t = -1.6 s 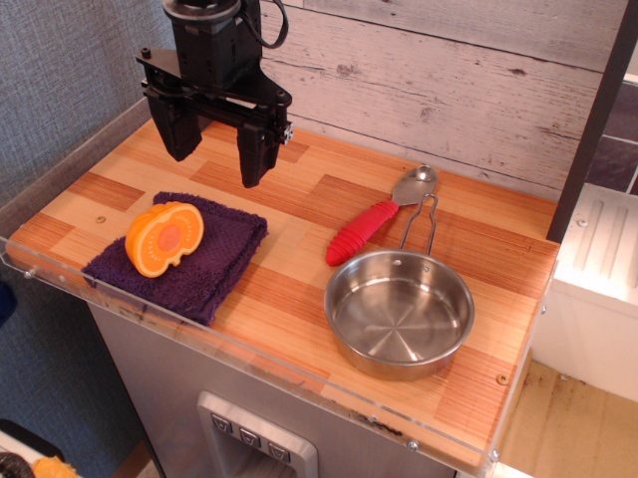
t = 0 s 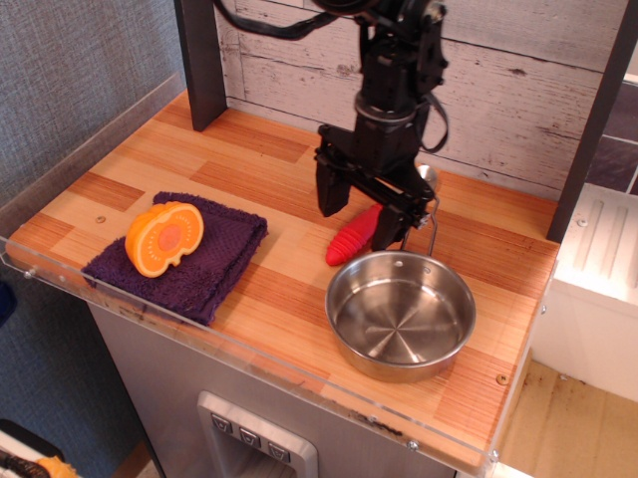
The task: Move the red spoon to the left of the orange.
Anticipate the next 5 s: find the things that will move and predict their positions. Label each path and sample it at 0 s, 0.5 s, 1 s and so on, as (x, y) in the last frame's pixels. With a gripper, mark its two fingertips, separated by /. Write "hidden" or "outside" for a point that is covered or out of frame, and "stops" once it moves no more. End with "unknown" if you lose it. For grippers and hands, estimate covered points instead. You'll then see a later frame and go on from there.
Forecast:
red-handled spoon: (380, 214) (384, 219) (389, 223) (363, 211) (226, 134) (114, 139) (112, 169) (119, 198) (125, 200) stops
black robot gripper: (329, 214)/(380, 249) (338, 222)/(380, 251) (347, 231)/(380, 252) (323, 219)/(352, 238) (185, 145)/(215, 164) (69, 152)/(99, 168) (71, 182)/(102, 196) (81, 211)/(111, 224) (71, 193)/(106, 208) (53, 169)/(97, 187) (36, 145)/(88, 166)

